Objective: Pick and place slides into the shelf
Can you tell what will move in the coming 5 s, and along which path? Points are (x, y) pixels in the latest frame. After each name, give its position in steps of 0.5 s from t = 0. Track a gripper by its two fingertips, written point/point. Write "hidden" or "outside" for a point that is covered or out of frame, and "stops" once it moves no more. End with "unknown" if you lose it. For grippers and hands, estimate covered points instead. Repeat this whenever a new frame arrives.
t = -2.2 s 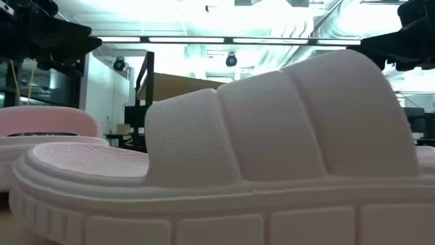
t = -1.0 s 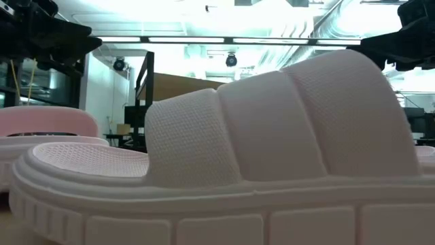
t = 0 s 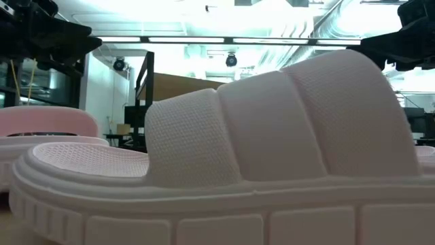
robot's left gripper: (102, 33)/(93, 24) (102, 33)/(93, 24) (102, 33)/(93, 24) (102, 33)/(93, 24) (102, 33)/(93, 24) (102, 33)/(93, 24) (102, 33)/(94, 24) (103, 33)/(95, 24) (104, 35)/(96, 26) (107, 38)/(101, 31) (108, 36)/(102, 27)

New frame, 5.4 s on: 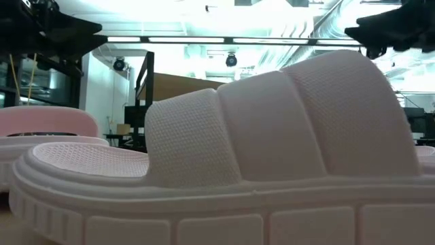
robot's left gripper: (109, 30)/(104, 21) (106, 6)/outside outside outside outside outside outside stops
robot's right gripper: (355, 22)/(344, 31) (364, 7)/(352, 19) outside outside outside outside outside outside outside/(329, 11) (341, 18)/(340, 44) (363, 41)/(363, 65)

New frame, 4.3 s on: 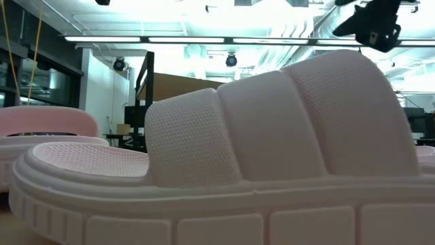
robot's right gripper: (337, 7)/(335, 34) (356, 29)/(355, 55) (374, 69)/(377, 91) (379, 102)/(382, 126) (373, 109)/(377, 133) (355, 118)/(358, 144) (330, 121)/(335, 144) (328, 129)/(329, 134) (329, 132)/(329, 132) (318, 111)/(318, 112) (323, 68)/(323, 68)

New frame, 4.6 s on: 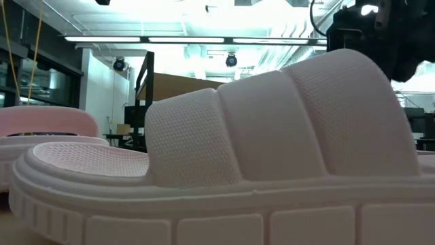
pink slide sandal: hidden hidden (288, 49) (285, 7) (262, 8) (234, 5) (206, 2) (184, 0) hidden hidden hidden
robot's right gripper: (315, 102)/(315, 102) (325, 57)/(325, 57) (324, 18)/(324, 18) outside outside outside outside outside outside outside outside

